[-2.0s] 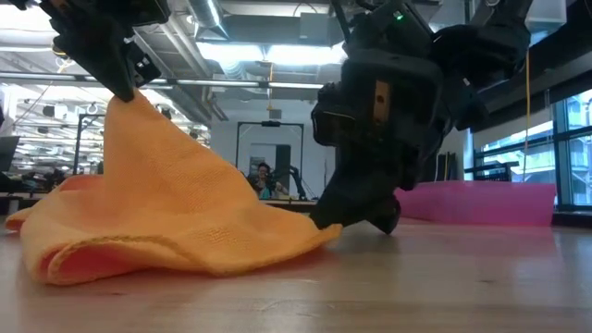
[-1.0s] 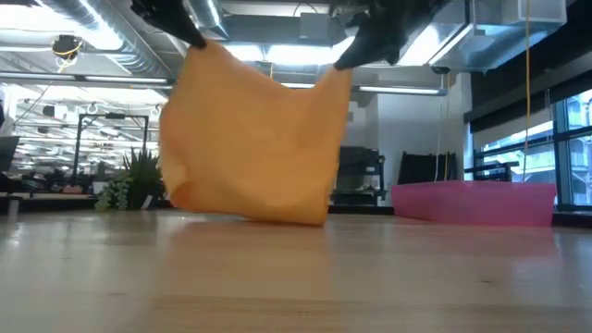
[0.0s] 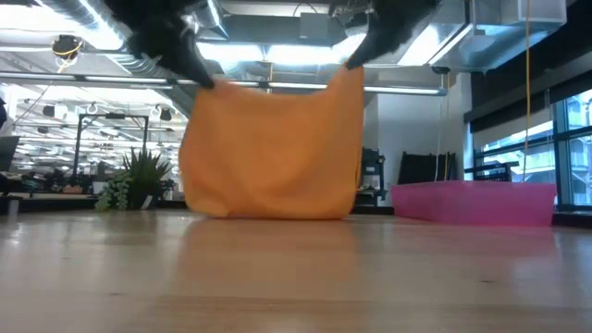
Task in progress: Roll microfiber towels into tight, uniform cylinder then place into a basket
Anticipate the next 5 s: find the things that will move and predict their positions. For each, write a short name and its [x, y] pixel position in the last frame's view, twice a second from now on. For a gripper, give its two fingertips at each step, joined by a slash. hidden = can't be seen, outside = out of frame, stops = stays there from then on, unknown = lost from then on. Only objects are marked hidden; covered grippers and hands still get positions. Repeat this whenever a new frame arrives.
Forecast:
orange microfiber towel: [273, 153] [271, 172] [272, 191] [272, 206] [274, 209] [274, 210] [274, 210] [272, 209] [264, 205] [255, 200] [258, 201]
robot's left gripper: [212, 87]/[212, 87] [186, 123]/[186, 123] [156, 163]/[156, 163] [132, 185]/[132, 185] [129, 191]/[127, 187] [161, 190]/[163, 186] [179, 212]/[182, 207] [188, 210]/[190, 206] [197, 191]/[197, 191] [193, 164]/[193, 164] [178, 172]/[178, 172]
robot's right gripper: [348, 67]/[348, 67] [384, 127]/[384, 127] [404, 150]/[404, 150] [409, 184]/[409, 184] [400, 177]/[400, 177] [400, 177]/[400, 177] [400, 177]/[400, 177] [399, 177]/[399, 177] [370, 160]/[370, 160] [352, 158]/[352, 158] [351, 177]/[351, 177]

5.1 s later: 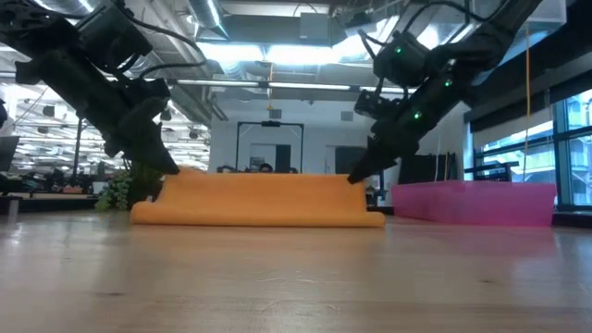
robot's left gripper: [177, 173]/[177, 173] [175, 174]/[176, 174] [173, 175]/[179, 173] [185, 174]/[187, 170] [168, 212]/[170, 210] [154, 221]/[154, 218] [150, 214]/[147, 208] [174, 158]/[170, 149] [165, 176]/[166, 173] [159, 192]/[161, 190] [160, 194]/[162, 193]
robot's right gripper: [349, 179]/[349, 179] [338, 184]/[339, 183] [323, 166]/[326, 165] [342, 169]/[333, 176] [349, 218]/[344, 219] [345, 219]/[345, 220] [344, 220]/[347, 217] [322, 185]/[325, 185] [315, 171]/[314, 175] [311, 183]/[311, 188] [323, 200]/[323, 202]

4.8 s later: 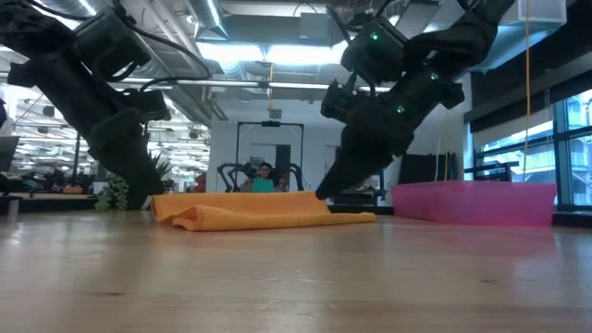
orange microfiber towel: [255, 211] [255, 211] [249, 212] [243, 213] [241, 213] [245, 213] [250, 214] [255, 216] stops
robot's left gripper: [160, 192]/[162, 191] [167, 201]/[169, 201] [162, 217]/[162, 216] [166, 212]/[164, 209] [190, 172]/[187, 168] [195, 201]/[194, 201] [190, 222]/[187, 221] [190, 207]/[186, 203] [198, 138]/[190, 130] [184, 130]/[175, 122] [182, 129]/[172, 121]
robot's right gripper: [318, 192]/[317, 195] [328, 208]/[332, 209] [330, 209]/[337, 210] [332, 209]/[340, 209] [329, 194]/[336, 194] [320, 206]/[325, 206] [323, 216]/[329, 215] [318, 192]/[324, 189] [318, 141]/[311, 137] [379, 156]/[352, 153] [367, 178]/[342, 169]

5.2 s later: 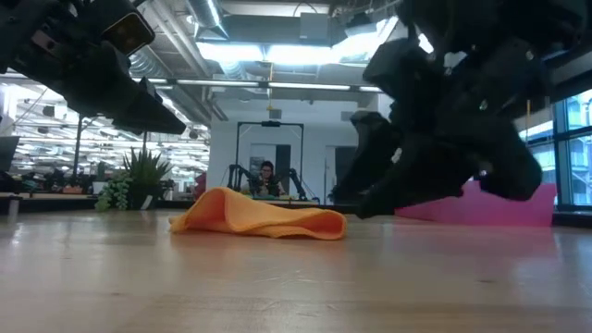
orange microfiber towel: [255, 216] [255, 216] [257, 213] [248, 189] [254, 196] [265, 201] [270, 205] stops
robot's left gripper: [182, 129]/[172, 121] [182, 129]/[173, 121] [182, 129]/[173, 121] [180, 133]/[170, 126] [180, 133]/[170, 126] [180, 134]/[170, 126] [180, 134]/[170, 126] [180, 134]/[170, 127] [179, 135]/[169, 128] [185, 138]/[177, 131] [192, 147]/[186, 143]
robot's right gripper: [356, 211]/[334, 194] [334, 240]/[318, 223] [317, 218]/[316, 217] [278, 152]/[278, 152] [290, 169]/[290, 170] [309, 190]/[309, 191] [317, 199]/[318, 200] [312, 192]/[323, 195] [294, 157]/[300, 168] [281, 190]/[290, 201] [277, 189]/[285, 201]

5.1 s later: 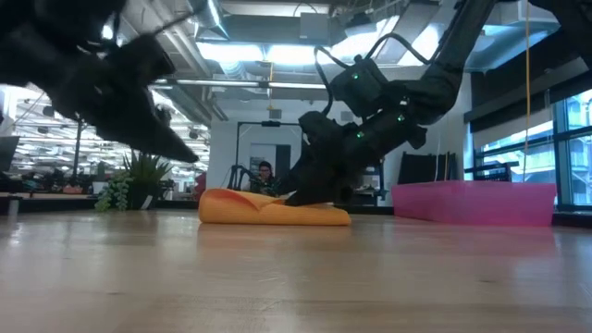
robot's left gripper: [196, 160]/[191, 158] [217, 194]/[215, 194] [233, 193]/[233, 194] [233, 194]/[236, 195] [241, 182]/[246, 184] [242, 171]/[242, 172] [205, 157]/[197, 154] [189, 153]/[181, 149] [212, 176]/[204, 180] [214, 187]/[208, 191] [201, 199]/[195, 204]
robot's right gripper: [277, 189]/[286, 201] [278, 190]/[287, 201] [278, 190]/[287, 202] [286, 203]/[295, 213] [288, 210]/[296, 219] [298, 218]/[298, 228] [304, 184]/[299, 193] [323, 181]/[312, 174] [330, 193]/[319, 184] [330, 211]/[320, 200] [329, 230]/[321, 219]

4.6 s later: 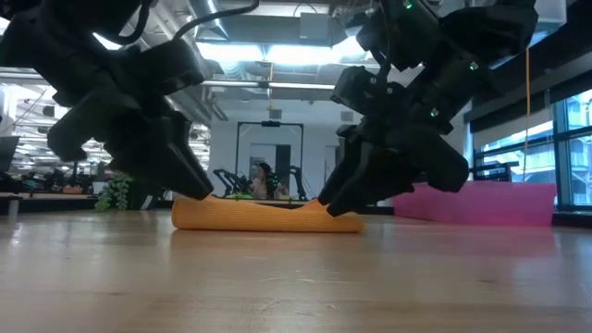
robot's left gripper: [210, 191]/[204, 195] [196, 202]/[190, 209] [194, 208]/[188, 215] [190, 224]/[185, 232] [187, 227]/[182, 235] [183, 232]/[183, 232] [183, 232]/[183, 232] [182, 233]/[182, 233] [182, 228]/[182, 228] [171, 229]/[171, 229] [189, 217]/[189, 217]
robot's right gripper: [330, 211]/[321, 201] [327, 236]/[319, 224] [321, 237]/[315, 225] [317, 234]/[311, 223] [316, 233]/[310, 222] [316, 232]/[310, 222] [315, 232]/[310, 223] [313, 228]/[313, 227] [321, 229]/[320, 229] [336, 226]/[336, 226] [344, 217]/[344, 218]

